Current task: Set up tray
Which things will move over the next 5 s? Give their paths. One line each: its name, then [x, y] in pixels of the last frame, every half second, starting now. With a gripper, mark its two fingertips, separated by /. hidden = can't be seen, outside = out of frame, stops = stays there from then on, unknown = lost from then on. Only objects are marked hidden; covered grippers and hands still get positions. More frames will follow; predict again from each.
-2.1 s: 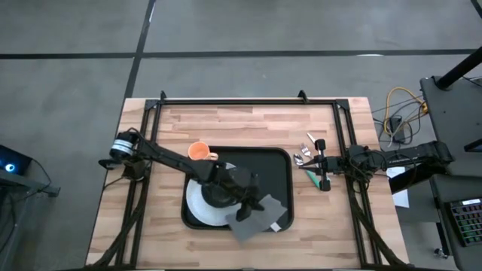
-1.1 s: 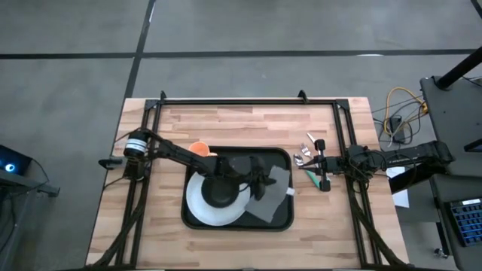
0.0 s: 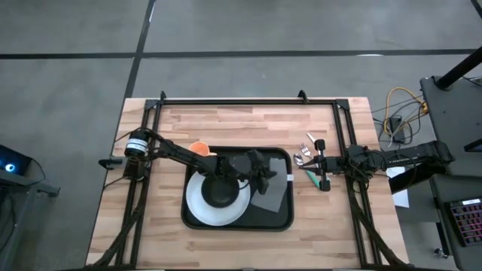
robot's left gripper: [275, 169]/[276, 170] [273, 166]/[275, 172] [266, 161]/[269, 166] [261, 155]/[263, 162] [255, 166]/[256, 174] [235, 163]/[236, 171] [215, 160]/[215, 167] [205, 159]/[205, 166] [193, 157]/[192, 164] stops

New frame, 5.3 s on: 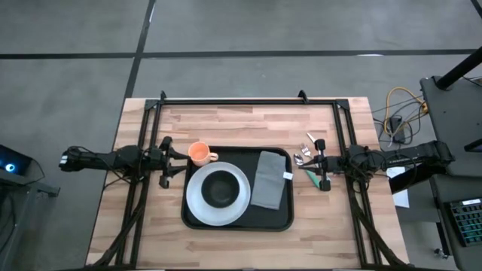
gray folded cloth napkin: [268, 180] [268, 180] [268, 180] [268, 180] [268, 180] [268, 180] [268, 180] [268, 180] [268, 180] [270, 182] [271, 191]
robot's right gripper: [298, 167]/[298, 167] [297, 163]/[297, 163] [283, 173]/[283, 173] [274, 187]/[274, 187] [266, 195]/[266, 195] [267, 193]/[267, 193] [267, 192]/[267, 192] [268, 193]/[268, 192] [268, 193]/[268, 192] [272, 195]/[272, 195] [273, 204]/[273, 204]

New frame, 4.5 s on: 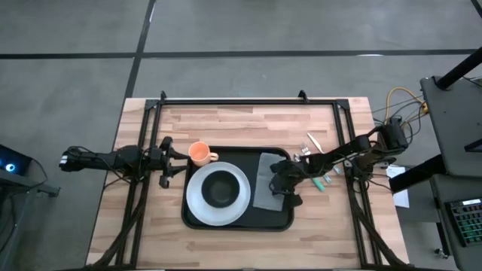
gray folded cloth napkin: [270, 182] [271, 191] [272, 193] [272, 193] [272, 192] stops
robot's right gripper: [272, 195]/[272, 195] [273, 204]/[273, 204] [275, 206]/[275, 206] [271, 205]/[271, 205] [264, 173]/[264, 173] [264, 169]/[264, 169] [265, 172]/[265, 172] [273, 174]/[273, 174] [280, 169]/[280, 169] stops

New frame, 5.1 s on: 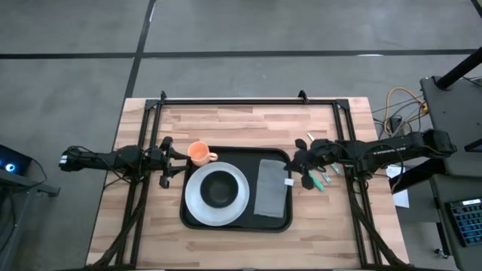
robot's right gripper: [283, 169]/[283, 169] [298, 163]/[298, 162] [310, 166]/[314, 160] [311, 165]/[316, 159] [314, 166]/[319, 160] [314, 168]/[320, 162] [313, 169]/[318, 164] [314, 166]/[314, 166] [314, 165]/[314, 165] [315, 164]/[315, 164] [310, 162]/[311, 162]

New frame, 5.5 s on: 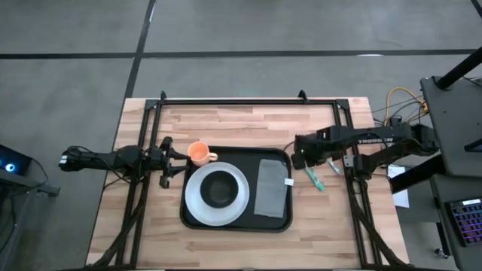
fork with teal handle: [310, 166] [309, 169] [306, 170] [300, 171] [285, 176] [272, 186] [271, 188] [271, 190] stops
robot's right gripper: [309, 164]/[309, 164] [308, 171]/[309, 171] [309, 174]/[309, 174] [298, 169]/[298, 169] [284, 175]/[284, 175] [273, 190]/[273, 190] stops

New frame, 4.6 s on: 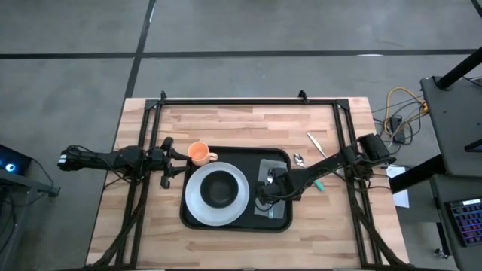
robot's right gripper: [269, 193]/[271, 193] [271, 190]/[273, 191] [271, 191]/[273, 191] [270, 191]/[276, 192] [272, 187]/[278, 186] [274, 175]/[279, 173] [280, 180]/[284, 176] [275, 178]/[278, 175] [275, 176]/[277, 172] [283, 175]/[288, 170] [295, 173]/[301, 168]

